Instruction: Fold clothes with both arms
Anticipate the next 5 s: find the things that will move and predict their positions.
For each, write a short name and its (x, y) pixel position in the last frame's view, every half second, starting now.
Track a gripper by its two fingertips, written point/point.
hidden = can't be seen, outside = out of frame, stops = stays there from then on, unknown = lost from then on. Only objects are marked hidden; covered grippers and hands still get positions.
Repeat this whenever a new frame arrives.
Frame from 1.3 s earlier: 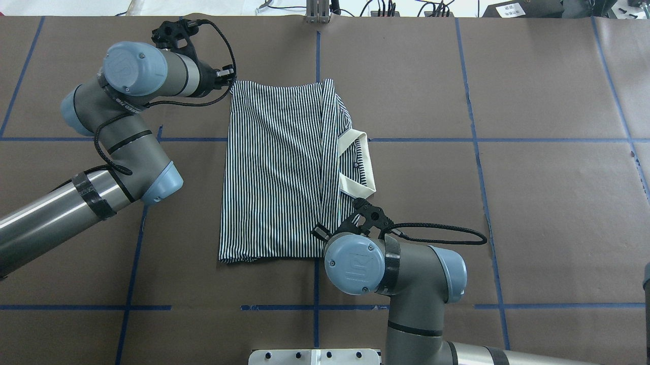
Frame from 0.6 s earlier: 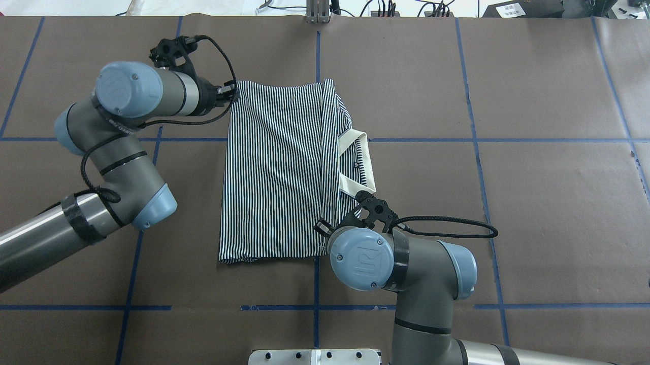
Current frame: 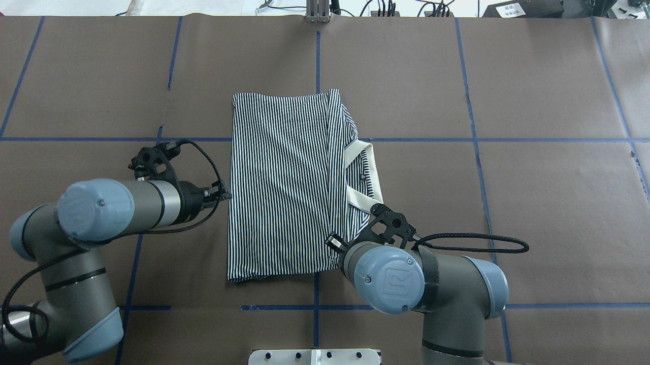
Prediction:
striped shirt with white collar: (297, 186) (297, 187) (297, 187) (297, 187) (301, 196) (306, 195) (307, 175) (306, 168) (304, 163) stops
robot's left gripper: (218, 218)/(233, 210) (227, 258)/(242, 249) (229, 273)/(244, 264) (228, 277)/(240, 270) (238, 274)/(239, 274) (243, 258)/(244, 258) (243, 166)/(244, 165) (236, 123)/(236, 123) (218, 88)/(229, 83) (174, 79)/(185, 77) (50, 51)/(61, 54)
robot's right gripper: (346, 254)/(348, 255) (346, 255)/(347, 256) (346, 254)/(347, 255) (345, 254)/(347, 256) (347, 256)/(348, 257) (364, 255)/(366, 256) (353, 161)/(355, 162) (338, 115)/(340, 118) (344, 76)/(368, 96) (408, 70)/(439, 86) (531, 50)/(567, 57)

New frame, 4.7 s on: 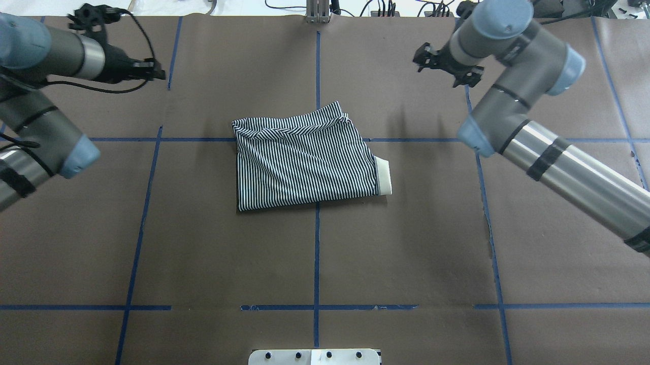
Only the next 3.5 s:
robot's left gripper: (128, 71)/(139, 71) outside/(11, 39) outside outside outside outside outside outside
robot's right gripper: (452, 66)/(485, 77) (583, 41)/(620, 45) outside (642, 83)/outside (634, 95)/outside (634, 105)/outside (628, 108)/outside (623, 109)/outside

